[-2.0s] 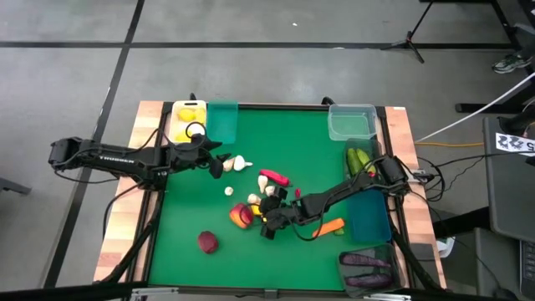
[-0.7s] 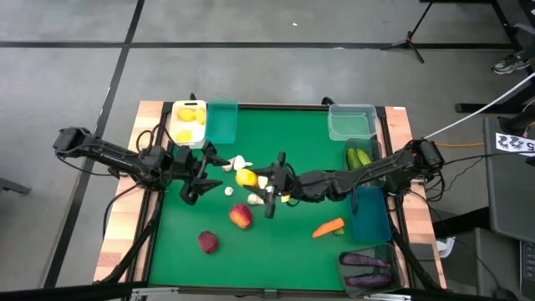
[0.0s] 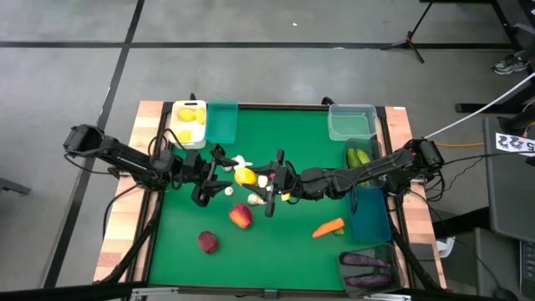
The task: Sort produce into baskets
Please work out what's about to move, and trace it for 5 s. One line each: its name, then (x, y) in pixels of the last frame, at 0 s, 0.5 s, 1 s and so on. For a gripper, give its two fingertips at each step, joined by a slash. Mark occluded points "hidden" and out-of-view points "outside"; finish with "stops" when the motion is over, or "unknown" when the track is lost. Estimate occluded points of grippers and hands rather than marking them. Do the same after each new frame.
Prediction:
yellow lemon: (245, 176) (245, 179) (245, 180) (244, 179) (243, 178) (243, 177) (244, 178) (230, 156) (210, 128) (198, 122) (194, 126)
robot's left gripper: (238, 165)/(232, 183) (239, 162)/(233, 179) (243, 164)/(238, 182) (244, 168)/(238, 186) (245, 169)/(239, 185) (244, 171)/(240, 182) (244, 171)/(241, 182) (243, 169)/(240, 179) (214, 122)/(222, 126) (186, 119)/(198, 120) (216, 135)/(226, 143)
robot's right gripper: (242, 184)/(246, 172) (242, 185)/(245, 173) (242, 186)/(245, 173) (241, 184)/(244, 171) (241, 185)/(243, 173) (241, 185)/(243, 173) (242, 190)/(246, 171) (249, 195)/(253, 176) (259, 197)/(264, 180) (262, 198)/(266, 180) (269, 197)/(274, 180)

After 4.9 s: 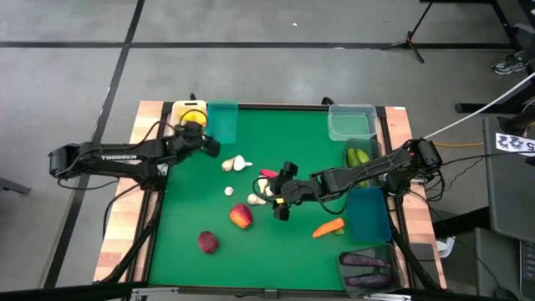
white garlic bulb: (270, 191) (270, 191) (270, 191) (270, 191) (270, 191) (272, 176) hidden hidden hidden hidden (336, 127)
robot's left gripper: (205, 129)/(217, 135) (229, 154)/(235, 165) (227, 155)/(234, 166) (227, 155)/(234, 166) (227, 155)/(234, 166) (226, 156)/(233, 167) (226, 155)/(233, 166) (226, 155)/(233, 166) (224, 155)/(232, 166) (224, 157)/(232, 168) (225, 160)/(231, 172)
robot's right gripper: (265, 199)/(270, 182) (272, 200)/(277, 184) (269, 196)/(273, 181) (266, 198)/(270, 183) (267, 197)/(269, 188) (269, 184)/(271, 178) (298, 141)/(303, 136) (333, 125)/(339, 124) (330, 123)/(343, 121) (301, 151)/(310, 141) (320, 216)/(322, 199)

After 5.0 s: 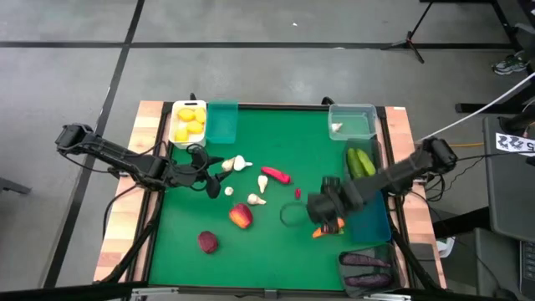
orange pepper: (329, 227) hidden hidden hidden hidden hidden (369, 222) stops
robot's right gripper: (320, 216)/(322, 199) (322, 233)/(323, 217) (325, 234)/(325, 219) (316, 220)/(317, 216) (349, 202)/(355, 199) (341, 206)/(346, 202) (287, 187)/(297, 173) (277, 177)/(284, 163) (278, 179)/(284, 167) (278, 175)/(280, 171) (285, 179)/(288, 174)

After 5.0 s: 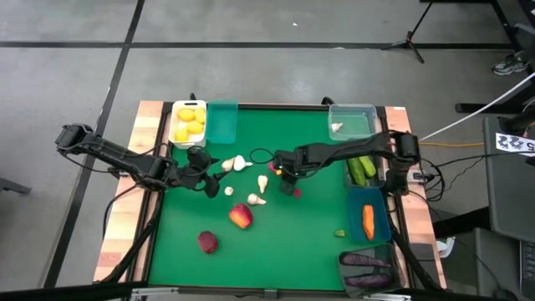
long red pepper: (281, 173) hidden hidden hidden (373, 214) stops
robot's right gripper: (285, 179)/(288, 174) (324, 184)/(329, 179) (356, 214)/(364, 212) (372, 218)/(382, 216) (345, 223)/(359, 217) (293, 191)/(304, 184) (291, 188)/(302, 183) (291, 190)/(298, 188) (297, 200)/(299, 199) (337, 216)/(339, 216) (365, 223)/(368, 223)

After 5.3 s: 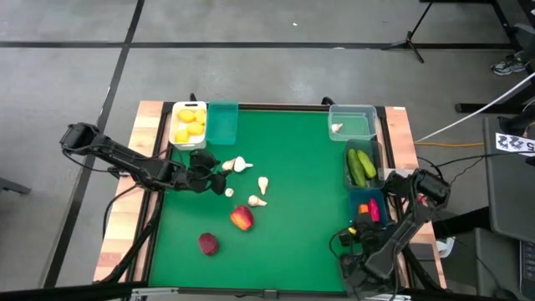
robot's left gripper: (222, 163)/(231, 171) (248, 189)/(246, 202) (298, 199)/(298, 215) (321, 212)/(320, 225) (297, 219)/(297, 224) (261, 221)/(261, 222) (253, 224)/(253, 224) (252, 222)/(252, 222) stops
robot's right gripper: (360, 222)/(369, 220) (355, 230)/(365, 221) (366, 245)/(374, 234) (359, 245)/(366, 233) (352, 225)/(353, 224) (343, 226)/(343, 226) (344, 235)/(344, 234) (344, 238)/(344, 238) (341, 234)/(341, 234) (314, 215)/(314, 215) (347, 224)/(347, 224)

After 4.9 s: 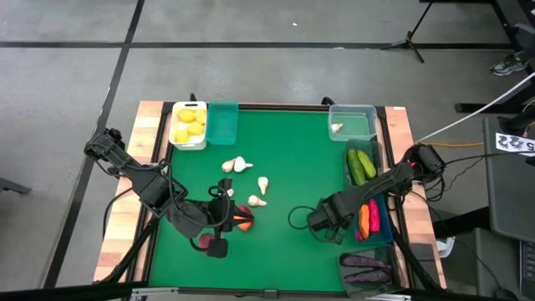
robot's left gripper: (253, 218)/(253, 219) (253, 218)/(253, 218) (252, 215)/(252, 215) (251, 214)/(251, 214) (251, 213)/(251, 213) (251, 212)/(251, 213) (248, 211)/(248, 211) (248, 211)/(248, 211) (248, 211)/(248, 211) (248, 210)/(248, 210) (242, 203)/(242, 203)
robot's right gripper: (345, 222)/(345, 222) (335, 227)/(335, 227) (294, 216)/(294, 216) (310, 216)/(315, 204) (314, 216)/(321, 203) (316, 214)/(318, 210) (321, 219)/(322, 216) (359, 219)/(360, 216) (366, 217)/(369, 213) (355, 222)/(363, 213) (289, 207)/(293, 198)

